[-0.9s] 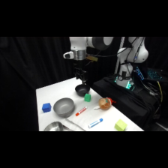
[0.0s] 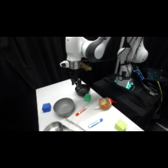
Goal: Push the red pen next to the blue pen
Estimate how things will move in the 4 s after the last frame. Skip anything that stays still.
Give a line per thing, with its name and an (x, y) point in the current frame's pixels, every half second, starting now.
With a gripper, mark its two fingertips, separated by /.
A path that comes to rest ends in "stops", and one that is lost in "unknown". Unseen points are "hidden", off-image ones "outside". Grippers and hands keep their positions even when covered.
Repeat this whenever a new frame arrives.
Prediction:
red marker pen: (81, 111) (81, 111) (81, 111) (81, 111) (81, 111) (82, 112) (86, 117) (92, 123) (94, 125)
blue marker pen: (96, 123) (96, 123) (96, 123) (96, 123) (96, 123) (96, 123) (96, 123) (97, 125) (98, 127)
robot gripper: (73, 85)/(79, 90) (73, 90)/(78, 96) (75, 94)/(79, 100) (75, 97)/(80, 103) (76, 99)/(81, 105) (77, 101)/(82, 108) (79, 108)/(86, 115) (83, 114)/(91, 122) (86, 107)/(95, 116)

